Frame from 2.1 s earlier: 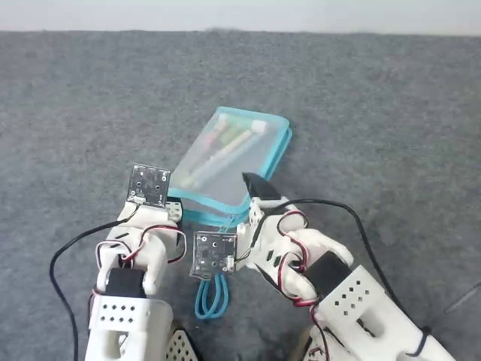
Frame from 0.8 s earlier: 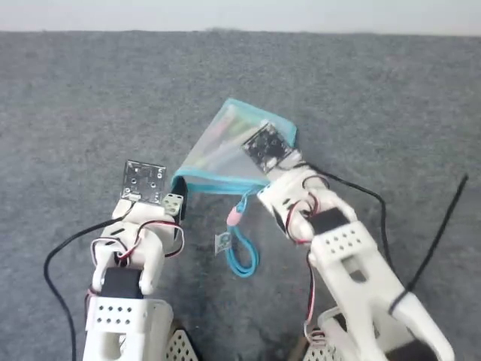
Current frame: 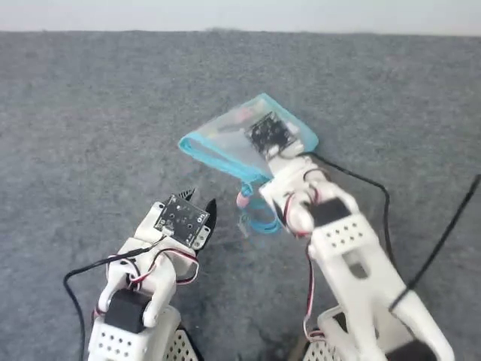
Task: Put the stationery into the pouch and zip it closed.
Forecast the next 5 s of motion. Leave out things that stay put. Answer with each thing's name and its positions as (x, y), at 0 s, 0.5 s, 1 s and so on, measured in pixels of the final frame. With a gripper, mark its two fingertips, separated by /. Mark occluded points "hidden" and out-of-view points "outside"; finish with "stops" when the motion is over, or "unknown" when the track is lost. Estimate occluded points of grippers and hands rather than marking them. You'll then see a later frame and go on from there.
blue-trimmed mesh pouch: (251, 141) (240, 153) (240, 154) (240, 155) (241, 151) (245, 141) (239, 147) (237, 150) (242, 150) (250, 149) (251, 150)
left gripper: (195, 188)/(215, 199) (211, 199)/(242, 221) (218, 206)/(246, 225) (216, 205)/(242, 222) (198, 191)/(228, 205) (213, 198)/(238, 214) (216, 195)/(254, 222) (201, 187)/(222, 201) (187, 181)/(196, 186) (179, 179)/(188, 183) (185, 184)/(194, 188)
right gripper: (266, 171)/(271, 166) (254, 190)/(259, 184) (254, 192)/(259, 187) (254, 194)/(259, 189) (256, 188)/(262, 182) (262, 171)/(268, 166) (251, 182)/(256, 176) (248, 185)/(254, 180) (252, 183)/(257, 177) (254, 181)/(260, 176) (244, 193)/(258, 173)

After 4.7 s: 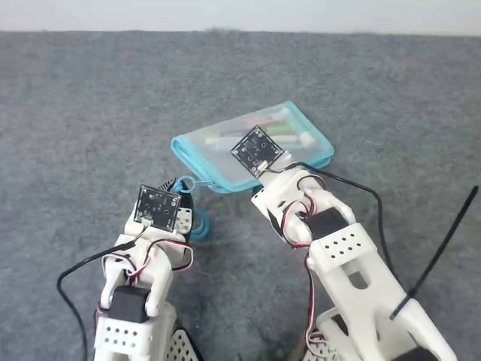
blue-trimmed mesh pouch: (253, 148) (250, 152) (250, 153) (247, 147) (243, 152) (258, 165) (272, 171) (284, 176) (293, 187) (297, 190) (299, 197)
left gripper: (177, 178)/(186, 182) (191, 188)/(199, 192) (200, 193)/(207, 198) (197, 190)/(205, 195) (196, 190)/(204, 196) (198, 190)/(206, 195) (191, 186)/(199, 191) (177, 180)/(186, 184) stops
right gripper: (256, 180)/(261, 175) (236, 201)/(256, 171) (231, 214)/(256, 173) (228, 200)/(256, 157) (230, 187)/(237, 180) (240, 194)/(245, 189) (251, 193)/(256, 188) (256, 190)/(262, 184) (260, 190)/(266, 185) (264, 189)/(269, 184) (268, 193)/(273, 187)

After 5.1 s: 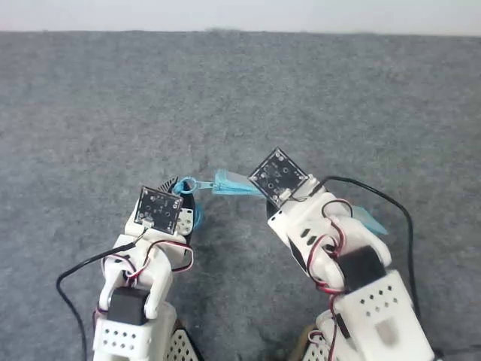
blue-trimmed mesh pouch: (299, 199) (302, 197) (297, 199) (287, 198) (285, 182) (290, 181) (290, 183) (289, 185) (287, 185) (284, 185) (282, 185)
left gripper: (178, 177)/(187, 181) (180, 177)/(189, 182) (185, 180)/(194, 185) (199, 189)/(207, 194) (215, 203)/(222, 209) (207, 199)/(214, 205) (203, 197)/(210, 202) stops
right gripper: (268, 193)/(274, 188) (281, 190)/(287, 185) (273, 198)/(285, 185) (251, 212)/(269, 190) (243, 205)/(253, 195) (257, 195)/(263, 189) (253, 200)/(265, 186) (244, 206)/(262, 185) (241, 203)/(255, 187) (238, 199)/(249, 188) (236, 198)/(245, 190)

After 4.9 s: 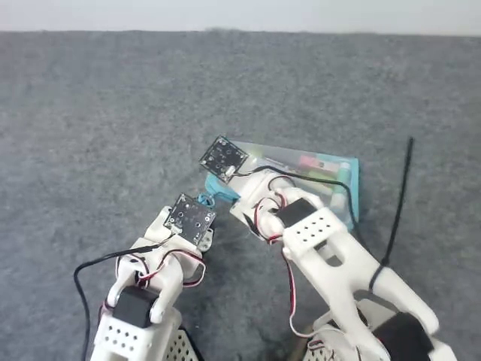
blue-trimmed mesh pouch: (283, 185) (280, 186) (278, 188) (276, 189) (271, 186) (266, 183) (287, 173) (325, 160) (337, 155) (345, 153) (345, 153)
left gripper: (201, 197)/(209, 202) (194, 192)/(202, 197) (187, 187)/(196, 192) (180, 182)/(189, 187) (181, 183)/(190, 188) (181, 184)/(190, 189) (175, 183)/(199, 191) (165, 182)/(213, 194) (155, 177)/(203, 186) (149, 174)/(197, 180) (148, 174)/(196, 180)
right gripper: (236, 196)/(243, 189) (238, 207)/(253, 193) (240, 218)/(263, 197) (243, 229)/(273, 201) (236, 212)/(256, 193) (228, 196)/(240, 185) (248, 183)/(256, 177) (286, 173)/(294, 168) (288, 172)/(302, 166) (286, 171)/(305, 166) (278, 172)/(298, 170)

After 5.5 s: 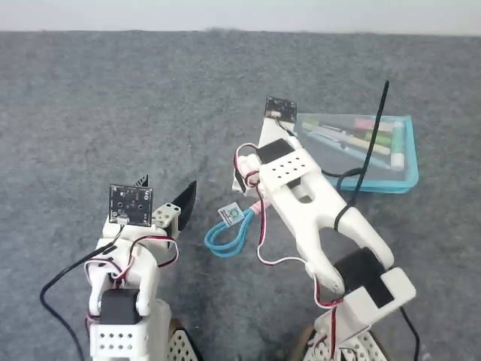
blue-trimmed mesh pouch: (345, 153) (345, 153) (346, 153) (345, 153) (343, 156) (340, 164) (343, 195) (343, 195) (343, 195) (344, 192) (352, 182)
left gripper: (148, 174)/(196, 180) (148, 174)/(196, 180) (148, 174)/(196, 180) (148, 174)/(196, 180) (152, 176)/(200, 182) (162, 179)/(210, 187) (207, 197)/(247, 223) (161, 178)/(207, 189) stops
right gripper: (269, 174)/(292, 173) (272, 175)/(289, 175) (274, 177)/(286, 176) (276, 178)/(285, 177) (280, 182)/(288, 178) (290, 188)/(298, 183) (289, 202)/(297, 196) (295, 202)/(319, 188) (272, 213)/(295, 197) (269, 197)/(284, 186) (283, 171)/(297, 161)

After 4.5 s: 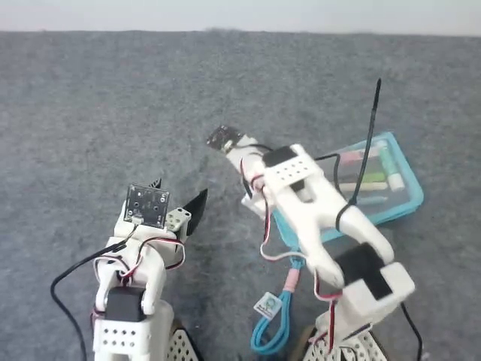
blue-trimmed mesh pouch: (344, 192) (352, 182) (352, 178) (354, 172) (356, 158) (356, 155) (356, 153) (354, 154) (349, 162) (340, 172) (326, 183)
left gripper: (161, 178)/(207, 189) (161, 178)/(207, 189) (161, 178)/(207, 189) (161, 178)/(207, 189) (161, 178)/(207, 189) (161, 178)/(207, 189) (161, 178)/(207, 189) (161, 178)/(207, 189) (161, 178)/(205, 188) (166, 181)/(208, 192) (177, 186)/(219, 203)
right gripper: (269, 197)/(284, 186) (283, 171)/(297, 161) (310, 173)/(323, 165) (335, 191)/(348, 184) (353, 174)/(366, 170) (331, 178)/(342, 175) (309, 183)/(319, 180) (295, 187)/(303, 183) (293, 189)/(301, 185) (286, 193)/(294, 188) (272, 199)/(280, 193)

